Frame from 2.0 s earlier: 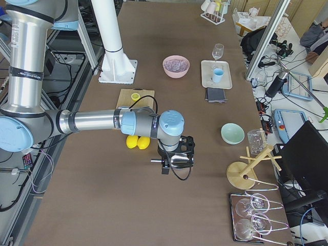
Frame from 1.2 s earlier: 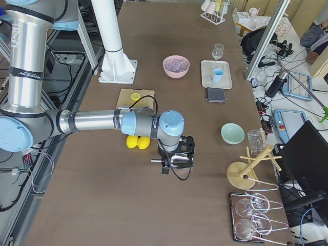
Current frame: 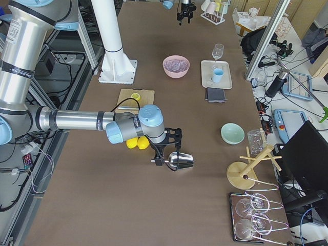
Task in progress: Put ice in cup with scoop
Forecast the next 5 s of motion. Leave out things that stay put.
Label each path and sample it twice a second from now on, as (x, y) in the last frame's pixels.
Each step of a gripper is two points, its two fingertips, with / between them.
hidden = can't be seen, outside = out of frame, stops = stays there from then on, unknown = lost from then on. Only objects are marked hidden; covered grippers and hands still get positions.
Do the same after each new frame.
metal scoop: (177, 161) (177, 161) (177, 161) (177, 161) (177, 161) (177, 161) (177, 160) (177, 156) (179, 140) (186, 125) (187, 110)
robot's left gripper: (187, 25)/(179, 27) (184, 35)/(175, 36) (184, 37)/(175, 37) (185, 39)/(175, 40) (182, 46)/(172, 46) (178, 54)/(168, 54) (176, 58)/(166, 58) (179, 60)/(169, 59) stops
robot's right gripper: (163, 146)/(162, 163) (164, 152)/(162, 169) (164, 152)/(162, 167) (160, 151)/(159, 166) (158, 153)/(157, 165) (157, 155)/(156, 166) (156, 159)/(156, 165) (156, 157)/(156, 161) (159, 143)/(159, 146) (168, 133)/(170, 135) (171, 123)/(173, 125)

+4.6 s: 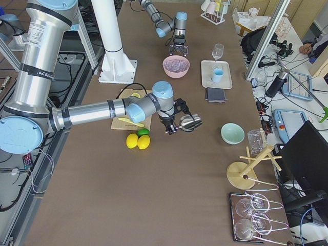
metal scoop: (188, 123) (187, 108) (186, 92) (184, 82) (181, 76) (178, 70) (177, 65) stops
robot's right gripper: (169, 131)/(171, 134) (171, 121)/(174, 124) (179, 104)/(182, 105) (178, 87)/(181, 87) (171, 78)/(174, 78) (173, 73)/(177, 73) (171, 67)/(175, 67) stops

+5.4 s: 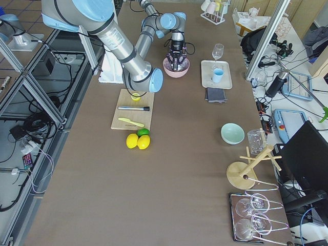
metal scoop: (176, 66) (176, 67) (176, 68) (176, 69) (176, 70) (176, 70) (175, 70) (175, 69) (178, 70) (184, 71) (189, 72)
robot's right gripper: (173, 70)/(176, 70) (174, 72)/(176, 72) (174, 76)/(177, 76) (174, 77)/(177, 77) (173, 79)/(176, 79) (172, 80)/(175, 81) (172, 79)/(175, 80) (171, 78)/(174, 78) (171, 78)/(174, 78) (173, 76)/(175, 77) (181, 80)/(184, 81)

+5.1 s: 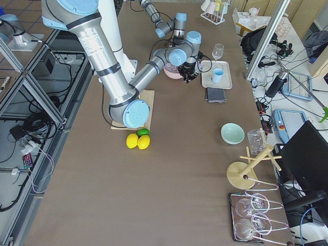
metal scoop: (191, 72) (204, 75) (215, 77) (218, 75) (219, 73) (218, 72) (217, 72) (216, 72) (214, 73) (213, 76) (206, 95)
robot's left gripper: (180, 61)/(169, 60) (180, 61)/(169, 60) (181, 57)/(171, 55) (181, 47)/(171, 46) (183, 38)/(174, 38) (183, 31)/(176, 33) (189, 12)/(186, 15) outside/(187, 3) outside stops
robot's right gripper: (184, 81)/(187, 82) (199, 85)/(201, 87) (207, 85)/(210, 86) (209, 83)/(212, 85) (210, 80)/(213, 81) (207, 75)/(210, 76) (206, 76)/(209, 77) (207, 76)/(210, 77) (207, 74)/(210, 75) (201, 81)/(204, 82) (187, 100)/(188, 102)

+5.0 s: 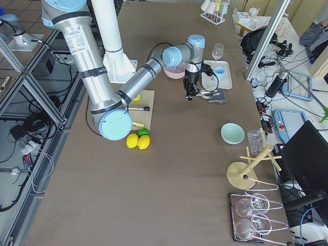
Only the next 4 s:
metal scoop: (207, 94) (200, 120) (194, 144) (191, 151) (188, 153) stops
robot's right gripper: (187, 99)/(189, 101) (176, 125)/(176, 127) (171, 144)/(171, 147) (168, 150)/(168, 153) (167, 151)/(166, 154) (167, 149)/(167, 155) (172, 140)/(171, 155) (172, 142)/(172, 160) (164, 150)/(163, 170)

